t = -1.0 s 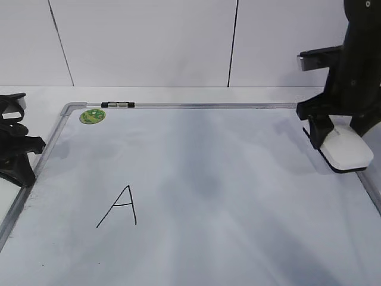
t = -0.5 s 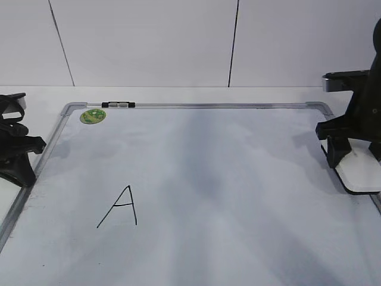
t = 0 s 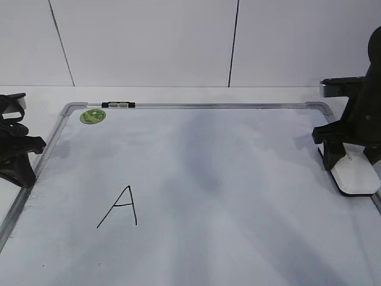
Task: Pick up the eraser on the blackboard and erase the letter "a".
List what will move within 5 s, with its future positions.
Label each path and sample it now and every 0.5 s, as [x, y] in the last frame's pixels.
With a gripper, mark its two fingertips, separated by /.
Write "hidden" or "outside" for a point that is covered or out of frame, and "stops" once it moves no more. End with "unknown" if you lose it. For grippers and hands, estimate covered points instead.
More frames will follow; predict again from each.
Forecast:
left gripper: [29, 187]/[21, 187] [29, 187]/[21, 187] [29, 187]/[21, 187] [29, 186]/[21, 186] [28, 167]/[11, 167] [26, 147]/[2, 148] outside outside outside outside outside
right gripper: [328, 171]/[372, 165] [326, 173]/[370, 167] [327, 174]/[371, 168] [324, 154]/[367, 152] [344, 125]/[373, 122] [364, 95]/[380, 92] outside outside outside outside outside

